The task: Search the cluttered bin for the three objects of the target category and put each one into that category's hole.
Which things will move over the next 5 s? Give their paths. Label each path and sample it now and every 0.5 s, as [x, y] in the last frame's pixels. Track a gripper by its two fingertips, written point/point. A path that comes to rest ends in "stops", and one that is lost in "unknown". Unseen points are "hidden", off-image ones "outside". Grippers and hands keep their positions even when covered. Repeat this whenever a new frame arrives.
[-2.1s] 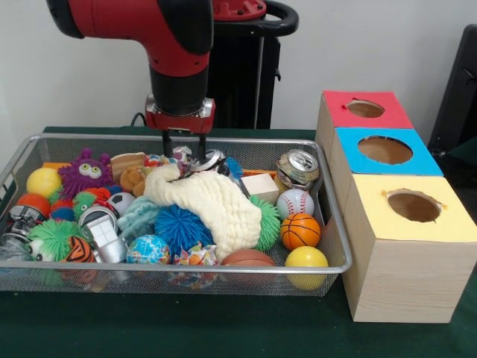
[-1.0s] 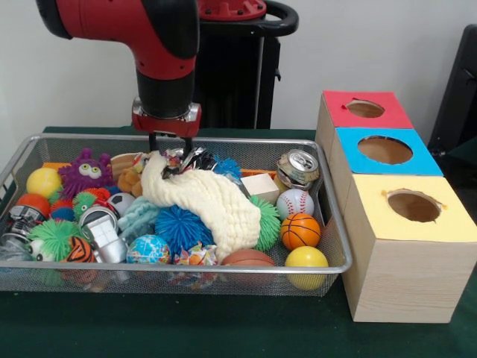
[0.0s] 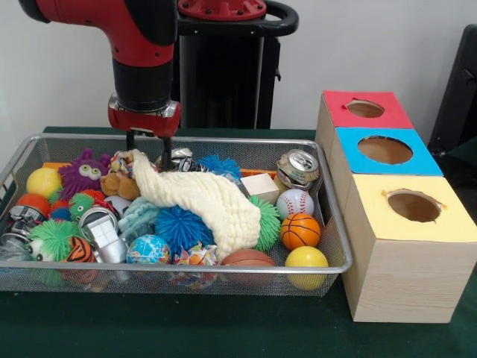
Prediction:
crumpled colorful paper ball: [129, 166] [135, 167] [137, 165] [150, 140] [181, 126] [237, 115] [284, 96] [305, 95] [344, 119] [401, 155] [412, 180]
cream knitted cloth: [206, 204] [209, 205] [209, 204] [208, 196] [214, 196] [224, 201] [227, 206] stops
gripper: [159, 166]/[134, 163] [147, 165]/[147, 165] [150, 162]/[150, 162] [163, 140]/[163, 140] [191, 123]/[191, 123] [251, 113]/[251, 113] [294, 90]/[294, 90] [310, 94]/[310, 94] [342, 118]/[342, 118] [399, 155]/[399, 155] [414, 182]/[414, 182]

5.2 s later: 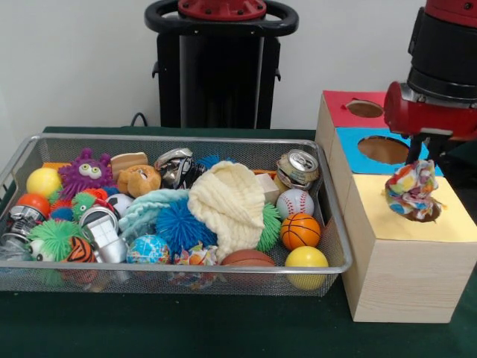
crumpled colorful paper ball: [412, 189] [390, 191] [383, 188] [383, 183] [398, 177] [409, 179] [407, 186] [407, 193] [411, 197] [415, 202] [415, 204]
gripper: [405, 186]/[405, 186] [384, 188]/[384, 188] [384, 188]/[384, 188] [381, 175]/[381, 175] [400, 170]/[400, 170] [411, 170]/[411, 170] [407, 182]/[407, 182] [407, 188]/[407, 188] [413, 194]/[413, 194] [418, 199]/[418, 199] [436, 199]/[404, 199]

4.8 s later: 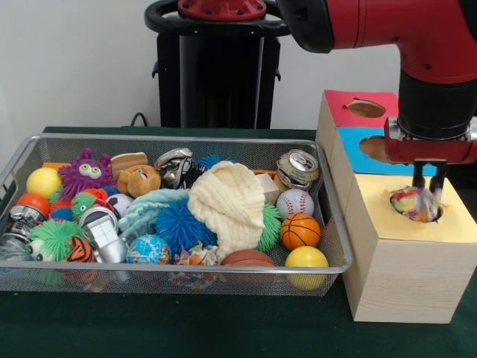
gripper: [421, 199]/[415, 199] [439, 198]/[406, 198] [440, 197]/[407, 197] [442, 177]/[409, 177] [449, 148]/[416, 149] [459, 170]/[423, 170] [438, 203]/[438, 203] [421, 217]/[421, 217] [398, 230]/[398, 230] [391, 228]/[391, 228] [386, 226]/[386, 226]

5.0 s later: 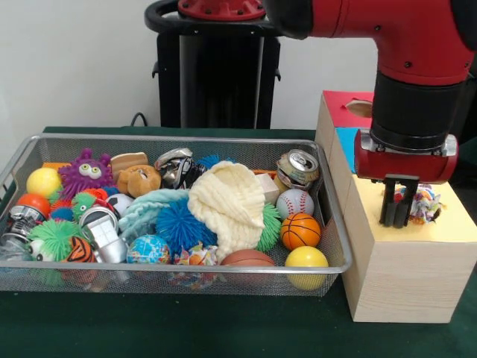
crumpled colorful paper ball: [415, 204] [415, 204] [416, 204] [417, 196] [429, 186] [426, 186] [424, 187] [422, 187] [422, 183] [420, 196] hidden
gripper: [385, 224]/[385, 224] [384, 220]/[384, 220] [385, 220]/[385, 220] [394, 210]/[394, 210] [406, 203]/[406, 203] [392, 207]/[392, 207] [391, 211]/[391, 211] [390, 211]/[390, 211] [390, 208]/[390, 208] [387, 189]/[387, 189] [380, 172]/[380, 172]

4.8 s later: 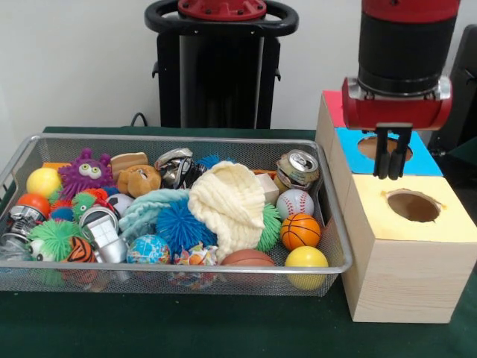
gripper: [380, 177]/[380, 177] [384, 172]/[384, 172] [371, 173]/[371, 173] [270, 177]/[270, 177] [127, 197]/[121, 195] [95, 231]/[56, 219] [152, 264]/[117, 256] [186, 239]/[153, 234] [187, 229]/[154, 225] [184, 247]/[152, 244] [198, 260]/[167, 257]

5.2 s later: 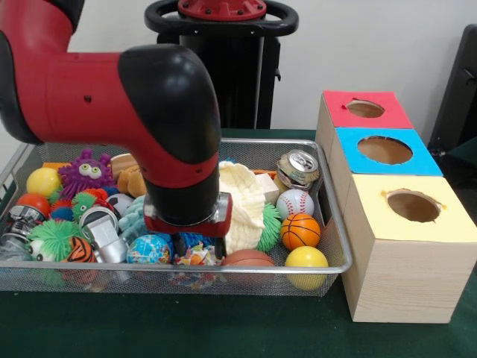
crumpled colorful paper ball: [195, 266] [200, 267] [198, 269] [192, 268] [192, 251] [217, 215] [285, 185] [342, 173] [360, 174] [361, 181] [363, 182]
gripper: [211, 256]/[182, 255] [221, 258]/[192, 257] [210, 278]/[181, 278] [200, 282]/[183, 282] [197, 265]/[191, 265] [214, 223]/[207, 223] [287, 199]/[281, 199] [351, 187]/[345, 187] [363, 189]/[357, 189] [358, 198]/[352, 198] [361, 197]/[355, 196]

